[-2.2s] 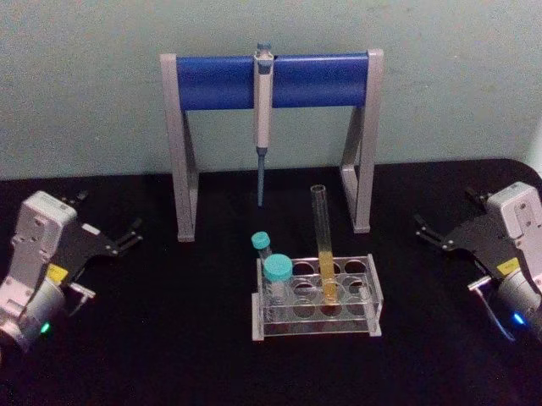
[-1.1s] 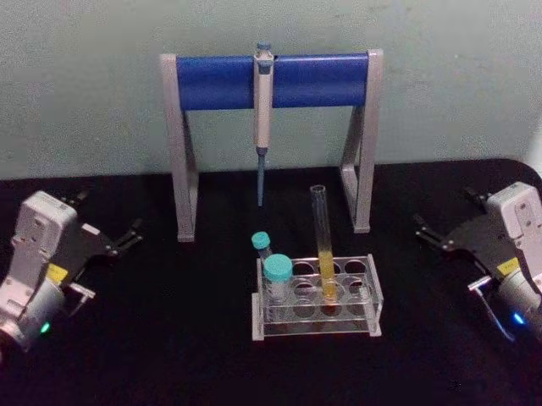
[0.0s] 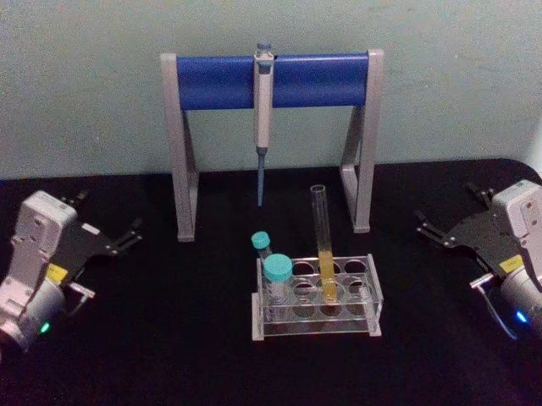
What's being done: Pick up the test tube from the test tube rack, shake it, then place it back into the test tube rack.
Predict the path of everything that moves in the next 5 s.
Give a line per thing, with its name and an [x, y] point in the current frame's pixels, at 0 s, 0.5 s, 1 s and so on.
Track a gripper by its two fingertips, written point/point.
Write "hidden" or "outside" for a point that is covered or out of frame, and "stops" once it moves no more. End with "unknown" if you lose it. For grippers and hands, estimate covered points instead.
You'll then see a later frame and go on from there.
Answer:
robot's right gripper: [421, 212]/[470, 185] [397, 202]/[444, 170] [365, 211]/[408, 176] [341, 226]/[380, 191] [321, 229]/[356, 195] [313, 220]/[347, 188] [304, 224]/[337, 193] stops

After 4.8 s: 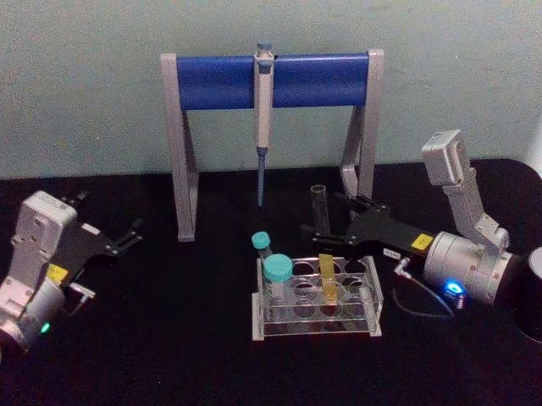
glass test tube with yellow liquid: [324, 250] [324, 250] [325, 248] [325, 248] [326, 244] [330, 230] [356, 188] [378, 172] [385, 185] [392, 198] [397, 208]
robot's right gripper: [305, 227]/[337, 196] [307, 223]/[333, 198] [315, 216]/[327, 205] [318, 215]/[326, 207] [318, 215]/[326, 207] [328, 197]/[336, 190] [357, 154]/[366, 147] [382, 143]/[392, 136] [361, 148]/[371, 140] [353, 171]/[360, 161] [411, 174]/[420, 164]

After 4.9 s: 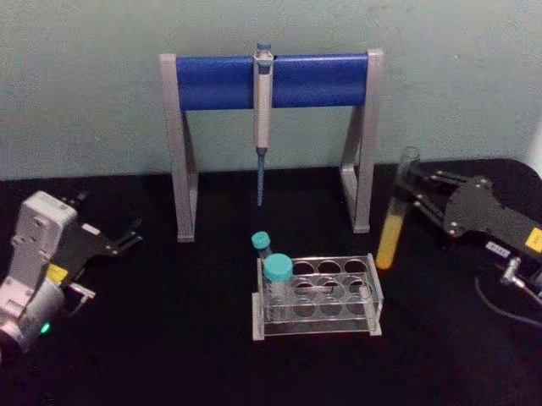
glass test tube with yellow liquid: [398, 208] [392, 208] [387, 208] [381, 207] [387, 183] [363, 183] [365, 206] [400, 195] [368, 178] [351, 205] [345, 211]
robot's right gripper: [403, 181]/[411, 170] [404, 149]/[414, 141] [363, 149]/[372, 141] [385, 178]/[392, 169] [403, 151]/[412, 142] [358, 151]/[367, 142] [362, 180]/[369, 169] [402, 167]/[410, 157] [369, 149]/[378, 141] [352, 177]/[359, 167] [343, 185]/[350, 176]

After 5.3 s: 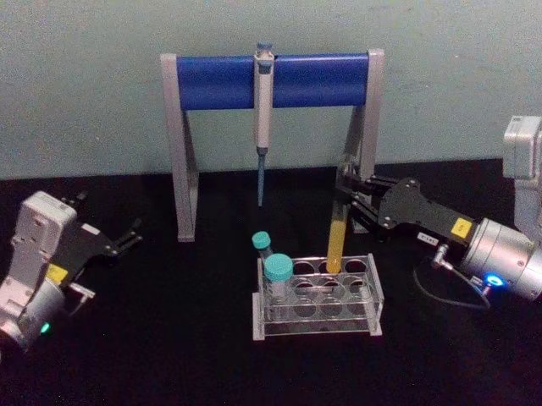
glass test tube with yellow liquid: [340, 214] [337, 222] [333, 230] [329, 238] [327, 246] [327, 250] stops
robot's right gripper: [340, 186]/[347, 177] [336, 192]/[342, 183] [332, 201]/[338, 192] [327, 209]/[333, 201] [323, 217]/[330, 208] [322, 222]/[329, 213] [323, 222]/[329, 213] [322, 222]/[329, 213] [314, 230]/[334, 204] [312, 235]/[339, 199] [367, 183]/[410, 155]

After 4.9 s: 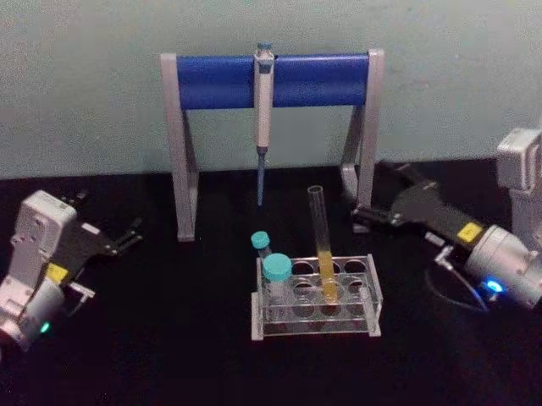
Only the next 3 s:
robot's right gripper: [350, 193]/[388, 161] [398, 205]/[446, 185] [396, 224]/[443, 205] stops

